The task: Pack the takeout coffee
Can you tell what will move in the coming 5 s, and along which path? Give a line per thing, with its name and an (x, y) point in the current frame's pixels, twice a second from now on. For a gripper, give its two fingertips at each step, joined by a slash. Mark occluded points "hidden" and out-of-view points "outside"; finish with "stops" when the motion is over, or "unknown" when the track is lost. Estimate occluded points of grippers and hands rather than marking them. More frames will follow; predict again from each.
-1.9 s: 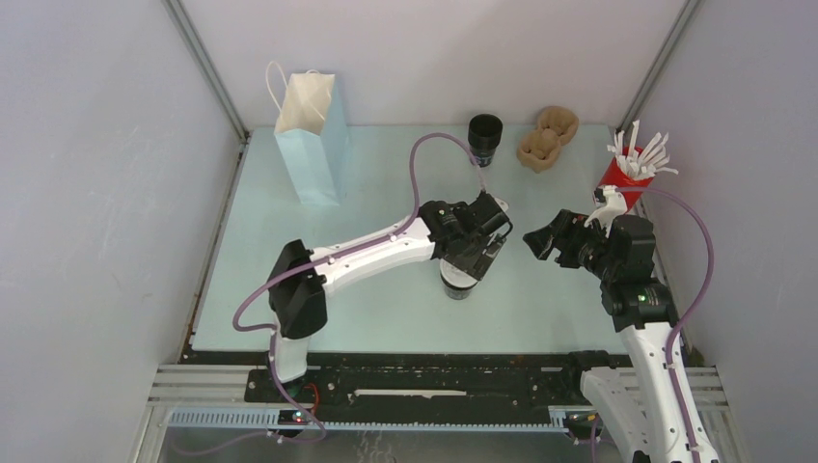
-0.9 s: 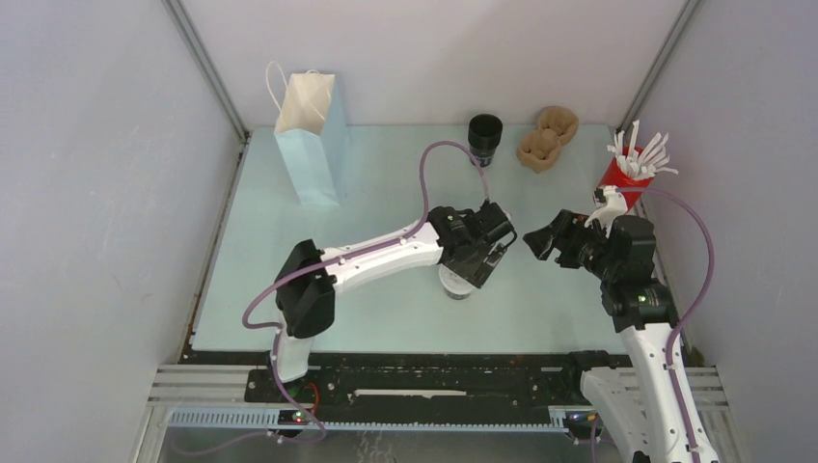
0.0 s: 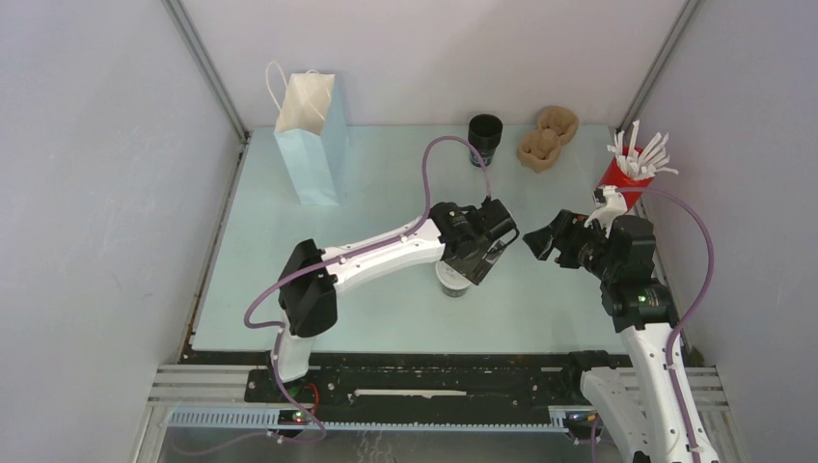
robot's left gripper: (446, 256)/(472, 275) (445, 257)/(471, 276) (443, 254)/(470, 274) (441, 252)/(471, 275) (421, 244)/(455, 259) (426, 262)/(449, 261) (432, 259)/(450, 258) (435, 262)/(448, 261) (435, 263)/(449, 263) (435, 263)/(449, 262) (426, 270)/(448, 267)
robot's right gripper: (526, 236)/(551, 240) (526, 236)/(552, 240) (526, 236)/(551, 240) (525, 236)/(551, 240) (501, 244)/(525, 246) (468, 257)/(478, 266) (463, 259)/(470, 267) (466, 260)/(471, 271) (466, 271)/(472, 281) (458, 268)/(469, 278) (458, 270)/(467, 280)

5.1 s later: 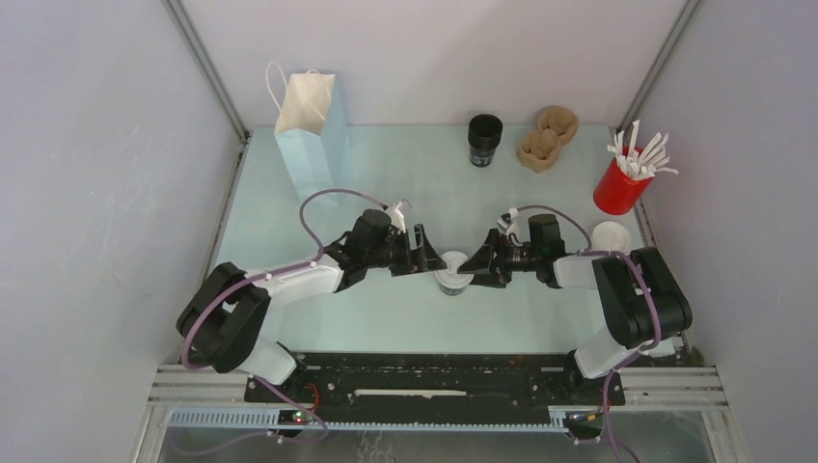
black coffee cup with white lid: (454, 274) (455, 273) (455, 272) (456, 272) (456, 273) (455, 274) (455, 274) (453, 275) (442, 276) (419, 276) (417, 278)
robot's left gripper: (424, 269)/(445, 265) (426, 269)/(443, 267) (428, 269)/(443, 267) (428, 268)/(444, 266) (429, 267)/(444, 265) (428, 268)/(444, 266) (429, 268)/(444, 266) (426, 269)/(446, 267) (408, 256)/(436, 257) (400, 261)/(425, 261) (401, 256)/(427, 254)
robot's right gripper: (458, 270)/(467, 280) (466, 262)/(474, 271) (459, 249)/(470, 260) (457, 247)/(467, 259) (466, 259)/(474, 270) (459, 278)/(471, 289) (462, 275)/(475, 285) (465, 269)/(479, 278) (457, 262)/(484, 259) (435, 269)/(463, 263) (427, 271)/(454, 273)

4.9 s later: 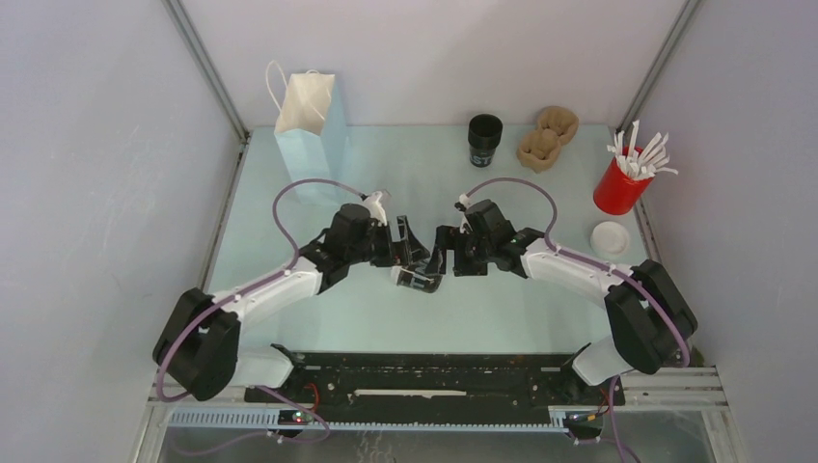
black coffee cup with white lid: (417, 276) (421, 288) (421, 295) (425, 294) (428, 296) (428, 297) (428, 295) (425, 289) stops
robot's left gripper: (403, 255)/(429, 254) (389, 256)/(411, 252) (399, 282)/(421, 278) (410, 285)/(431, 283) (433, 272)/(455, 272) (406, 265)/(434, 264) (397, 292)/(422, 287) (413, 292)/(437, 289) (429, 280)/(454, 277) (427, 269)/(455, 269) (396, 279)/(421, 276)
robot's right gripper: (427, 272)/(453, 273) (424, 275)/(448, 280) (427, 288)/(446, 294) (433, 284)/(445, 293) (441, 277)/(452, 290) (450, 269)/(468, 276) (439, 287)/(453, 293) (441, 284)/(452, 290) (445, 286)/(456, 294) (457, 276)/(477, 282) (438, 276)/(456, 280)

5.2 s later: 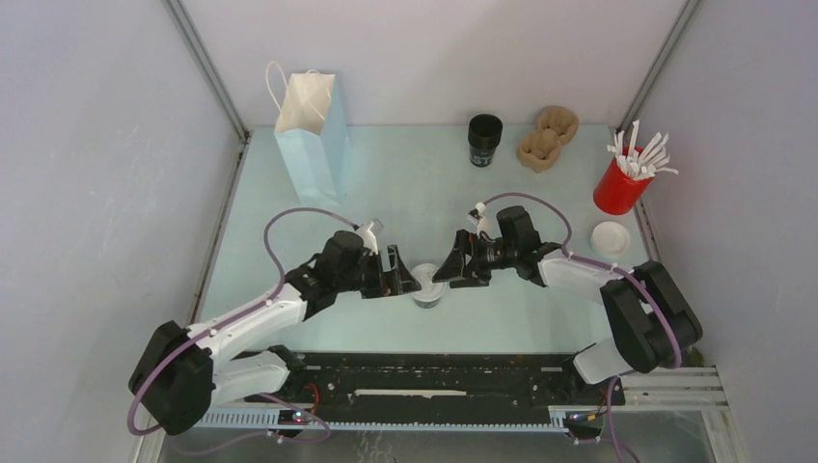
black coffee cup with white lid: (428, 285) (429, 285) (430, 285) (430, 285) (429, 285) (430, 285) (431, 285) (431, 285) (431, 285) (432, 284) (489, 263)
robot's left gripper: (395, 289)/(419, 286) (401, 292)/(421, 288) (401, 288)/(422, 285) (392, 271)/(420, 270) (328, 253)/(360, 254) (328, 261)/(361, 261) stops
robot's right gripper: (434, 278)/(449, 284) (435, 283)/(449, 291) (436, 280)/(449, 290) (430, 257)/(456, 254) (417, 282)/(446, 262) (418, 289)/(446, 268) (416, 290)/(443, 267) (417, 288)/(441, 267) (418, 288)/(442, 267) (419, 287)/(443, 267) (475, 254)/(503, 244)

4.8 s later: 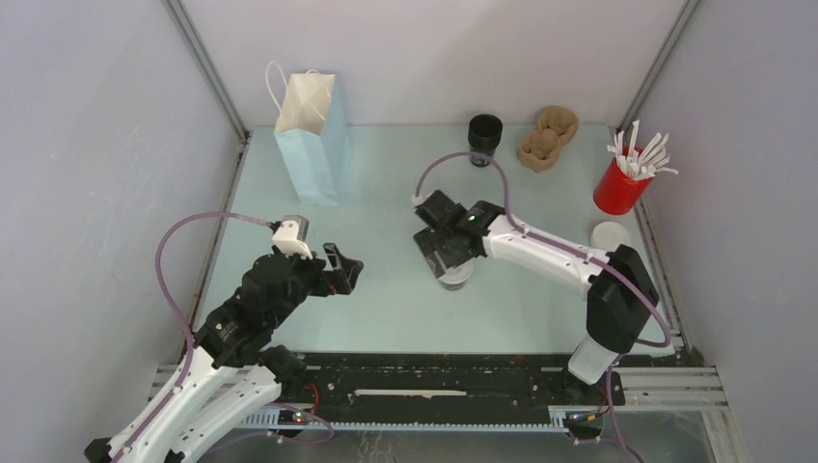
black coffee cup with white lid: (454, 269) (562, 252) stops
robot's left gripper: (327, 261)/(361, 262) (330, 262)/(364, 265) (333, 261)/(367, 268) (335, 251)/(370, 260) (348, 233)/(384, 242) (354, 229)/(390, 238) stops
robot's right gripper: (442, 268)/(468, 252) (547, 243)/(580, 246) (548, 239)/(583, 245) (549, 201)/(587, 207) (533, 136)/(553, 134) (539, 145)/(554, 142) (527, 157)/(540, 154) stops

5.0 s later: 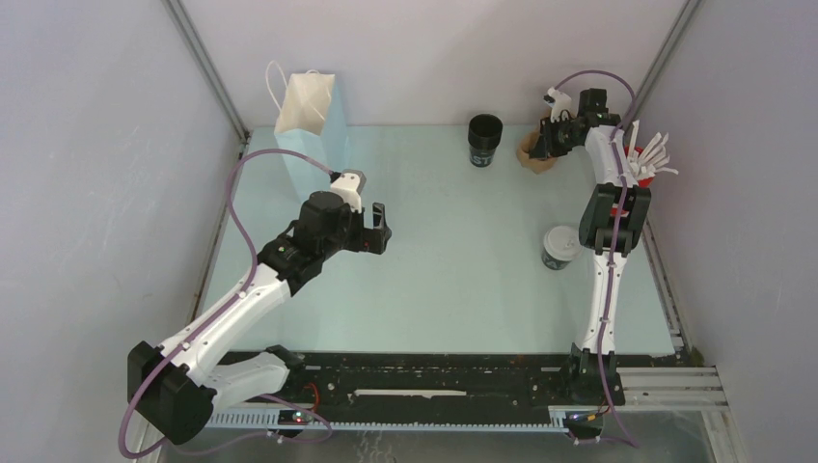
robot's right gripper: (531, 156)/(534, 156) (536, 143)/(538, 143) (543, 127)/(543, 127) (521, 152)/(537, 148) (525, 160)/(534, 158) (525, 158)/(534, 156) (525, 161)/(530, 160) (527, 160)/(529, 160) (533, 151)/(534, 151) (533, 136)/(541, 133) (522, 163)/(532, 161)

